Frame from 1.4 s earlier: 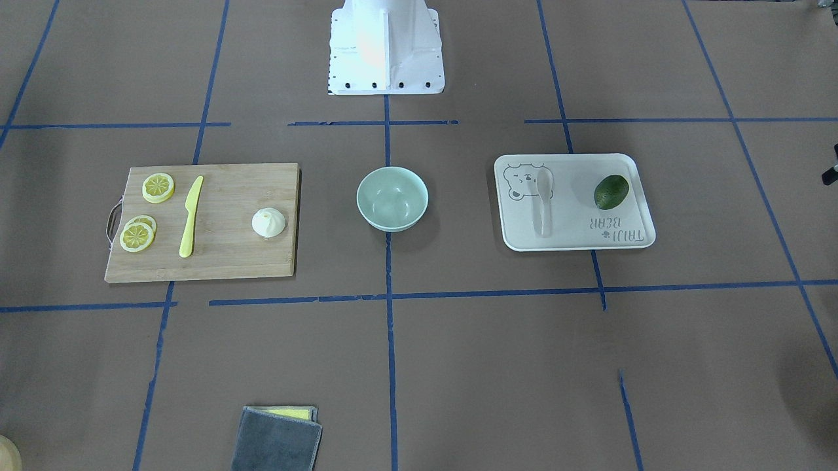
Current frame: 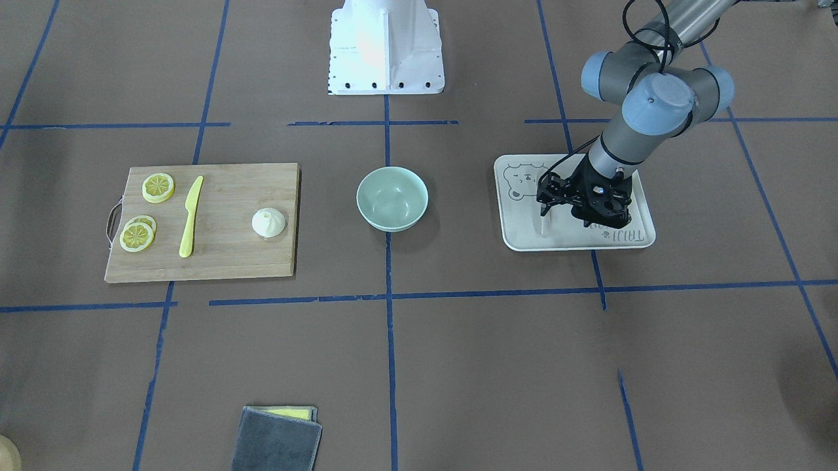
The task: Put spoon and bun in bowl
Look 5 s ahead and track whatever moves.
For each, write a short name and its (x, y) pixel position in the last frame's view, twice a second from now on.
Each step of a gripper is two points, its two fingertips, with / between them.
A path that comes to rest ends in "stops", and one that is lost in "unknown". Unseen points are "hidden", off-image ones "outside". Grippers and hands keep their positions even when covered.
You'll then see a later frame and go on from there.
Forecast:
white spoon: (543, 201) (543, 201) (543, 201) (542, 201) (534, 198) (481, 195) (408, 195) (394, 200) (391, 208) (390, 216) (390, 216)
robot's left gripper: (583, 224)/(544, 214) (576, 226)/(538, 217) (562, 225)/(529, 216) (555, 221)/(535, 216) (543, 213)/(536, 211) (491, 210)/(484, 208) (408, 207)/(400, 205) (392, 209)/(384, 207) (403, 223)/(383, 217) (459, 235)/(425, 222) (503, 231)/(468, 216)
robot's right gripper: outside outside outside outside outside outside outside outside outside (49, 198)/outside (191, 214)/(144, 222)

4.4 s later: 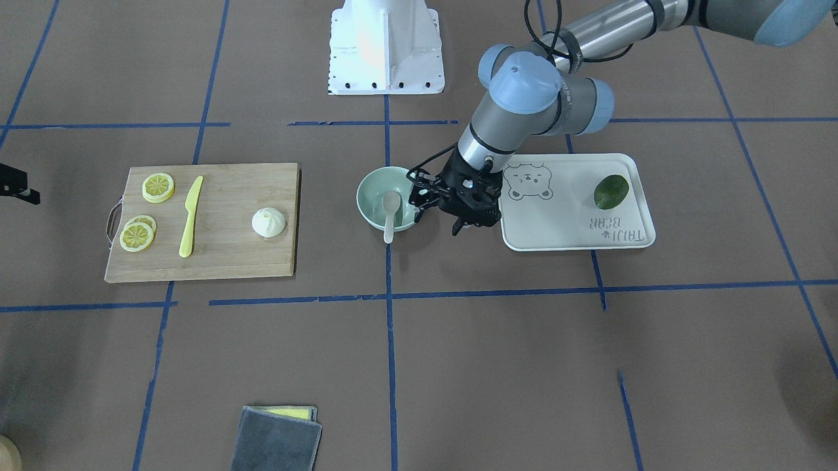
white round bun: (268, 222) (268, 222) (268, 222) (268, 222) (268, 222) (268, 223) (266, 224) (265, 226) (299, 218) (347, 203) (393, 188)
robot's left gripper: (448, 233)/(413, 222) (501, 232)/(466, 218) (504, 227)/(468, 212) (503, 226)/(468, 211) (505, 226)/(469, 211) (506, 226)/(470, 211) (507, 227)/(471, 212) (507, 227)/(471, 211) (530, 212)/(493, 196) (569, 196)/(534, 176) (579, 196)/(545, 175)
robot's right gripper: (36, 195)/outside (172, 214)/(125, 223) (259, 210)/(214, 214) (279, 211)/(235, 214) (287, 212)/(243, 214) (287, 212)/(248, 214) (277, 216)/(256, 216) (275, 217)/(257, 218) (310, 209)/(290, 209) (389, 170)/(368, 170) (403, 164)/(376, 165)

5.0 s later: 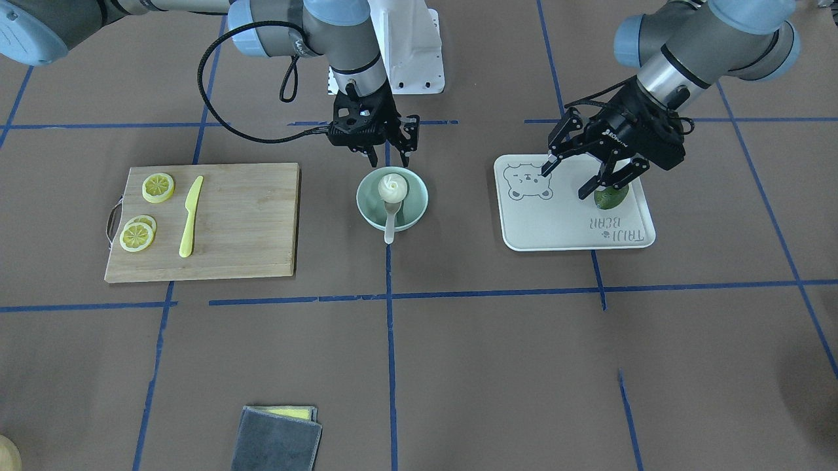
robot's left gripper: (579, 196)/(545, 175) (606, 206)/(572, 186) (767, 225)/(723, 204) outside outside outside outside outside outside outside outside
robot's right gripper: (403, 164)/(376, 165) (372, 172)/(327, 171) (209, 192)/(159, 191) outside outside outside outside outside outside outside outside

